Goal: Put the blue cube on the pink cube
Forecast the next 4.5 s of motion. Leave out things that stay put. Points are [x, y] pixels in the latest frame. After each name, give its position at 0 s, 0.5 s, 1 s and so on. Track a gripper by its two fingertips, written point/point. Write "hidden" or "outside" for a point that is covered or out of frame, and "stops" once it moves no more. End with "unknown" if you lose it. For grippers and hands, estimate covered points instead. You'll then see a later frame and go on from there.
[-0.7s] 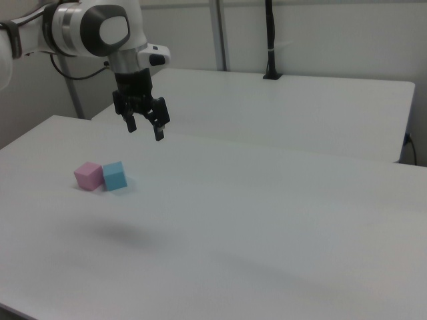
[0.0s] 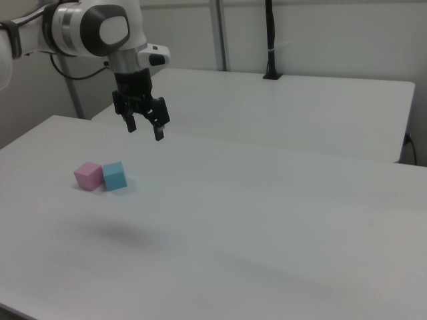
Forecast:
blue cube: [115, 176] [115, 176] [115, 176] [116, 172] [118, 166] [108, 164] [92, 162] [84, 161] stops
gripper: [160, 139]/[135, 132] [142, 145]/[116, 141] [133, 168]/[105, 168] [126, 175]/[99, 180] [127, 175]/[110, 178] [117, 156]/[101, 157] [91, 161]/[77, 160] [92, 164]/[72, 162] [111, 135]/[87, 134] [157, 129]/[131, 125]

